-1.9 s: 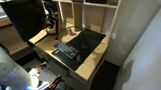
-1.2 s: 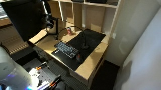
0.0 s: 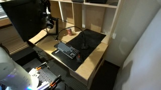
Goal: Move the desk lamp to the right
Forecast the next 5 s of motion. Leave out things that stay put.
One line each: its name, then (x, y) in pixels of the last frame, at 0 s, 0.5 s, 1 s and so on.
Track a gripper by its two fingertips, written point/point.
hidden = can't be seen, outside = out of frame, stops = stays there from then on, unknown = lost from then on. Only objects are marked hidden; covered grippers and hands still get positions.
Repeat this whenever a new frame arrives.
gripper: (47, 16)/(50, 12) (47, 16)/(50, 12) (46, 16)/(50, 12) (47, 16)/(50, 12) (62, 24)/(63, 19) (65, 25)/(66, 20) (67, 24)/(67, 21) (67, 24)/(67, 21) (67, 24)/(67, 21) (70, 29)/(67, 24) (72, 29)/(69, 23)

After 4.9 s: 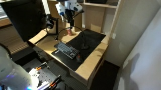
black gooseneck desk lamp: (77, 39) (77, 39) (77, 39) (77, 39) (77, 39) (77, 37) (81, 35) (89, 34) (94, 33) (94, 36) (94, 39)
gripper: (72, 28)/(69, 23) (73, 31)/(71, 26) (74, 32)/(71, 29) (75, 34)/(73, 32) (74, 33)/(74, 33) (77, 32)/(77, 31) (81, 28)/(81, 28) (90, 26)/(90, 25) (96, 25)/(96, 25) (98, 27)/(98, 27) (97, 31)/(97, 31)

